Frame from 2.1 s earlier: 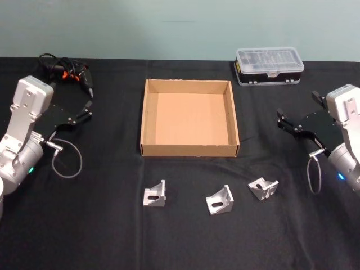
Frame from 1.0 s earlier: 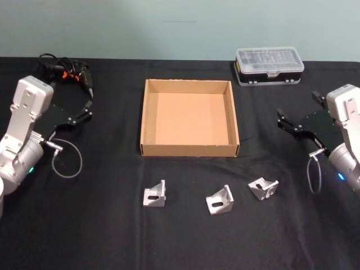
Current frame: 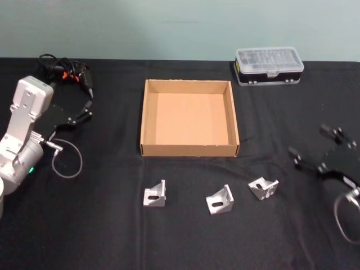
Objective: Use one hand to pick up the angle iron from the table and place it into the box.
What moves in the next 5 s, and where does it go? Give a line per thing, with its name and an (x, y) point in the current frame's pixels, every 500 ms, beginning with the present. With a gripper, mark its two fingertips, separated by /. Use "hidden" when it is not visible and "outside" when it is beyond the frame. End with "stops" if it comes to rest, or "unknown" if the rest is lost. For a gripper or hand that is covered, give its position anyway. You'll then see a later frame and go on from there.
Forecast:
silver angle bracket: (263, 188) (263, 188) (263, 188) (263, 188) (263, 188) (263, 188) (264, 188) (264, 188) (260, 134) (257, 81) (217, 64)
robot's right gripper: (292, 153)/(322, 131) (286, 204)/(310, 173) (269, 205)/(295, 179) (256, 200)/(284, 181) (247, 194)/(276, 178) (245, 193)/(274, 178) (249, 191)/(269, 180) (253, 189)/(266, 181) (262, 137)/(276, 131) (245, 83)/(258, 75) (206, 68)/(218, 59)

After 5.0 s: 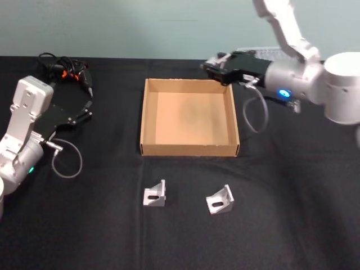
silver angle bracket: (217, 64) (195, 80) (190, 93) (187, 102) (186, 109) stops
robot's right gripper: (206, 68)/(218, 59) (186, 85)/(197, 76) (179, 100)/(190, 92) (179, 103)/(190, 95) (174, 107)/(195, 90) (173, 106)/(196, 87) (190, 91)/(213, 72) (241, 121)/(257, 96) (268, 177)/(269, 143) (258, 217)/(250, 180) (234, 219)/(229, 182)

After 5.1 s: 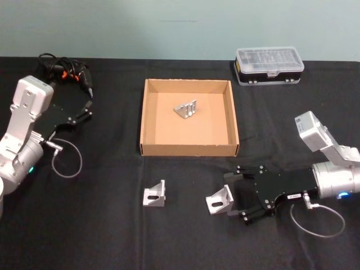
silver angle bracket: (220, 201) (220, 201) (220, 201) (220, 200) (220, 195) (218, 164) (213, 112) (209, 92) (208, 99) (211, 104) (215, 109)
robot's right gripper: (231, 217)/(227, 180) (224, 214)/(222, 179) (221, 214)/(219, 180) (220, 210)/(219, 183) (220, 204)/(219, 188) (217, 176)/(217, 159) (211, 106)/(216, 93) (204, 93)/(211, 83) (205, 103)/(212, 94) (204, 104)/(213, 93) (201, 108)/(217, 89)

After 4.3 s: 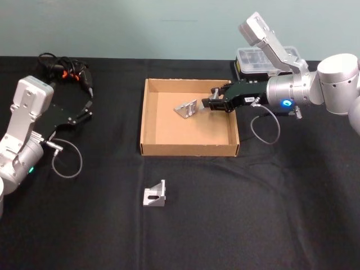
silver angle bracket: (210, 102) (213, 107) (217, 112) (219, 115) stops
silver angle bracket: (155, 195) (155, 195) (155, 195) (155, 195) (155, 195) (155, 195) (155, 195) (155, 195) (155, 195) (155, 195) (154, 186)
robot's right gripper: (205, 103)/(213, 94) (202, 107)/(215, 91) (201, 109)/(217, 89) (199, 106)/(214, 85) (204, 147)/(214, 120) (194, 181)/(199, 148) (171, 201)/(174, 166) (155, 206)/(160, 172) (149, 206)/(157, 173) (149, 205)/(156, 174) (150, 198)/(154, 181)

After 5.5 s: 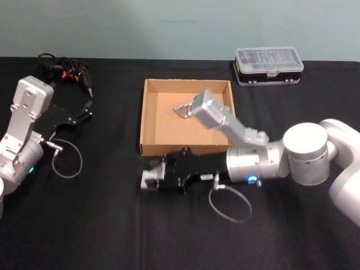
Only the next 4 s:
silver angle bracket: (154, 177) (162, 120) (174, 110) (180, 120) (179, 126) (179, 127) (180, 129) (180, 132) (180, 133)
robot's right gripper: (149, 183)/(153, 168) (153, 119)/(160, 106) (170, 110)/(177, 99) (174, 122)/(181, 111) (173, 129)/(180, 118) (172, 130)/(181, 116) (169, 134)/(185, 111) (163, 126)/(178, 101) (187, 108)/(205, 82)

